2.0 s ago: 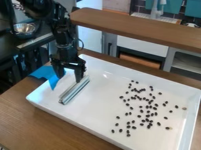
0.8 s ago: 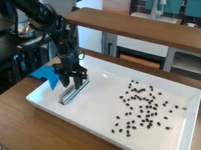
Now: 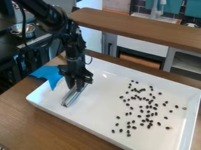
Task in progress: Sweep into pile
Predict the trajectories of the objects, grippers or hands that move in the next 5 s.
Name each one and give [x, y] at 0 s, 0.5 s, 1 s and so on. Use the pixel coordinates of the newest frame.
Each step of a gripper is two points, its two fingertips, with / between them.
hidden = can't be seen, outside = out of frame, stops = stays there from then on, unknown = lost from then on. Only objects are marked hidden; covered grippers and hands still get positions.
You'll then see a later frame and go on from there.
silver metal bar: [75, 93] [93, 104] [111, 115] [116, 109] [120, 103] [125, 97] [119, 89] [111, 87] [112, 87] [121, 91] [129, 92]
dark beans: [144, 109] [144, 109] [144, 109] [146, 110] [148, 111] [149, 112] [150, 112] [150, 112] [150, 112] [150, 112] [152, 111]
black robot gripper: [71, 89]/[79, 91] [88, 99]/[97, 102] [106, 109]/[116, 112] [111, 104]/[120, 106] [115, 99]/[125, 100] [119, 94]/[130, 95] [114, 85]/[124, 86] [106, 83]/[115, 84] [107, 83]/[116, 85] [117, 87]/[126, 89] [125, 88]/[135, 90]

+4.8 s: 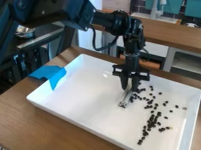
silver metal bar: [128, 93] [134, 92] [151, 97] [165, 102] [169, 109] [153, 100] [140, 105] [139, 114] [135, 122] [143, 124] [151, 125]
dark beans: [151, 112] [154, 110] [160, 113] [165, 116] [168, 118] [170, 117] [170, 117] [170, 117] [170, 117] [172, 117] [173, 118]
black robot gripper: [124, 89]/[134, 91] [129, 88]/[139, 90] [146, 93]/[156, 95] [159, 99]/[170, 101] [164, 105]/[175, 107] [148, 96]/[159, 98] [135, 101]/[146, 104] [133, 110]/[144, 113] [130, 119]/[141, 121] [138, 120]/[149, 122] [145, 121]/[158, 123]

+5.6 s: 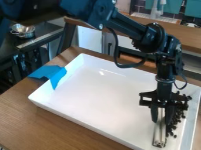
silver metal bar: [161, 126] [170, 129] [159, 113] [142, 105] [138, 114] [136, 120] [140, 124] [145, 127] [154, 129] [163, 127] [154, 113]
dark beans: [175, 118] [179, 119] stops
black robot gripper: [155, 122]/[167, 124] [165, 126]/[178, 128] [153, 110]/[166, 111] [136, 101]/[148, 102] [134, 109]/[145, 113] [131, 116]/[142, 120] [136, 121]/[146, 126] [140, 124]/[151, 129] [149, 126]/[161, 129] [158, 124]/[170, 125] [149, 110]/[161, 110]

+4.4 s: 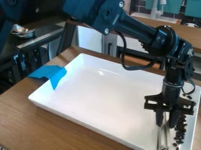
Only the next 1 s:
silver metal bar: [165, 130] [156, 116] [148, 101]
black robot gripper: [159, 127]/[171, 128] [151, 112]/[163, 113] [142, 98]/[154, 99]

